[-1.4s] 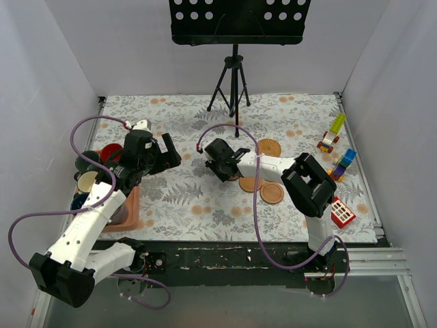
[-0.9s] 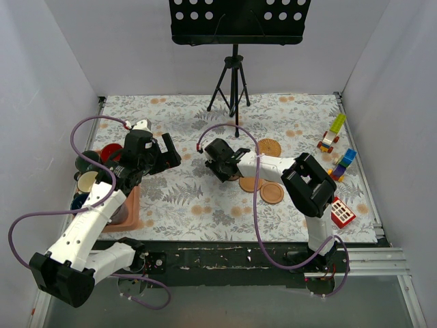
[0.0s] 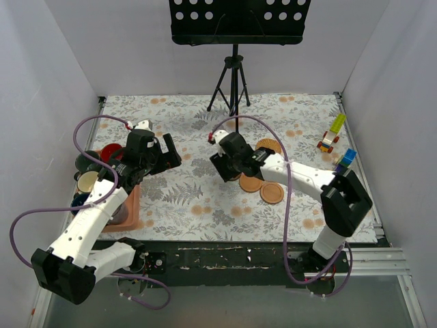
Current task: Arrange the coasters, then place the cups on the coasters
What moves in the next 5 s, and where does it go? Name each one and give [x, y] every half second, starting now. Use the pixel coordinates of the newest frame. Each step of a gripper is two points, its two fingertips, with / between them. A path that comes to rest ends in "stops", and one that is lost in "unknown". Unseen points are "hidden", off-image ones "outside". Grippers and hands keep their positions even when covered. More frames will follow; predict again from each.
robot's left gripper: [156, 166]/[181, 158] [157, 166]/[181, 158] [157, 166]/[181, 158] [157, 166]/[181, 158] [157, 166]/[181, 158] [157, 166]/[181, 158] [154, 166]/[179, 157] [129, 161]/[153, 148] [116, 171]/[138, 158] [118, 173]/[133, 166] [123, 173]/[125, 172]
robot's right gripper: [221, 175]/[232, 166] [244, 206]/[254, 200] [249, 206]/[259, 201] [252, 204]/[262, 200] [255, 202]/[265, 198] [258, 201]/[268, 197] [253, 201]/[265, 195] [240, 179]/[253, 173] [232, 167]/[245, 160] [231, 163]/[243, 155] [232, 160]/[242, 152]

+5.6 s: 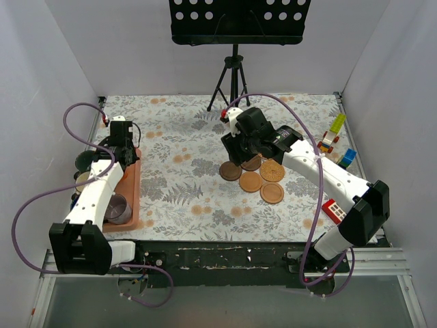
orange mug: [115, 172] [147, 165] [195, 170] [223, 175] [214, 164] [214, 162] [225, 160] [234, 162] [232, 162] stops
robot's left gripper: [125, 160]/[126, 159] [148, 156]/[150, 156] [207, 164]/[209, 165] [236, 173]/[237, 174] [220, 152]/[221, 151] [218, 149]/[220, 147] [229, 150]/[231, 150] [243, 155]/[245, 155] [240, 156]/[242, 156] [241, 157]/[242, 158] [241, 160]/[242, 160]
robot's right gripper: [231, 159]/[241, 151] [241, 149]/[254, 143] [239, 139]/[254, 133] [248, 152]/[262, 149] [251, 160]/[264, 156] [232, 175]/[242, 166] [252, 159]/[266, 154] [264, 148]/[281, 144] [266, 146]/[284, 143] stops

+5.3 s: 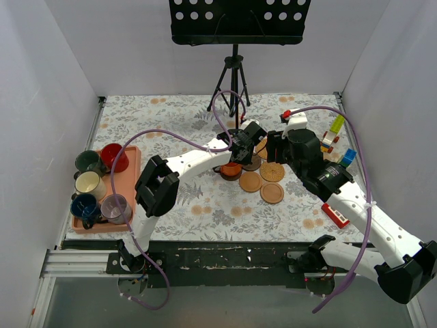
robot's left gripper: [241, 160]/[242, 160] [240, 160]/[242, 161] [240, 162]/[241, 162] [240, 162]/[242, 162] [240, 162]/[242, 162] [237, 160]/[245, 162] [236, 157]/[247, 160] [219, 140]/[238, 142] [130, 130]/[149, 119] [114, 144]/[134, 136] [117, 150]/[129, 146]
robot's right gripper: [268, 145]/[285, 142] [268, 145]/[286, 142] [268, 145]/[286, 142] [269, 145]/[286, 142] [269, 145]/[286, 142] [269, 145]/[287, 142] [271, 144]/[289, 141] [278, 141]/[297, 140] [274, 143]/[292, 141] [273, 141]/[291, 138] [269, 138]/[287, 135]

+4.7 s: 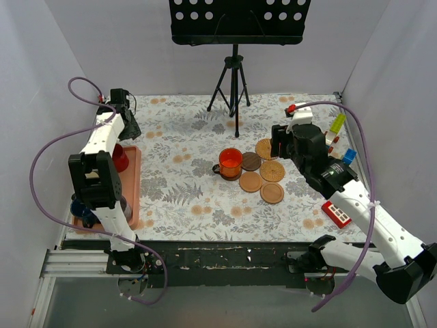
dark red mug: [114, 158] [114, 158] [115, 157] [117, 154] [133, 138] [179, 125] [209, 128] [228, 131] [240, 134] [243, 138] [245, 143]
robot's left gripper: [115, 146]/[131, 139] [118, 150]/[125, 148] [121, 151]/[122, 151] [127, 150]/[128, 149] [141, 133]/[143, 132] [184, 115]/[186, 115] [220, 124]/[222, 124] [240, 120]/[241, 120] [248, 130]/[250, 131] [252, 134]/[253, 135] [254, 143]/[256, 143]

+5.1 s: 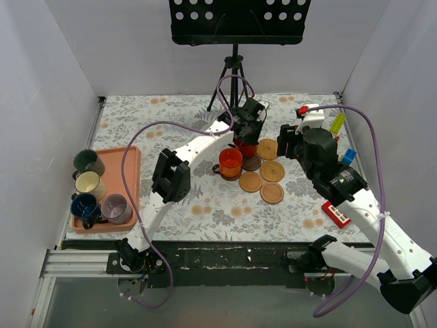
dark red mug: [245, 144] [246, 148] [246, 148] [246, 149] [247, 149] [247, 149] [247, 151] stops
robot's left gripper: [254, 143]/[256, 143] [254, 147]/[256, 148] [255, 148]/[257, 149] [255, 148]/[258, 149] [254, 146]/[262, 149] [254, 146]/[261, 149] [254, 152]/[260, 154] stops

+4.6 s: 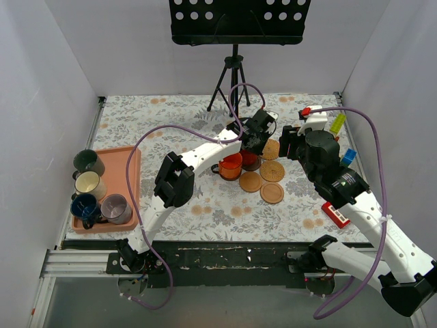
robot's left gripper: [257, 151]/[259, 152] [257, 152]/[259, 153] [259, 152]/[261, 153] [261, 154]/[263, 155] [260, 154]/[262, 156] [259, 154]/[262, 155] [254, 152]/[263, 157] [254, 139]/[271, 148] [236, 127]/[262, 132] [195, 161]/[218, 149] [207, 165]/[224, 154]

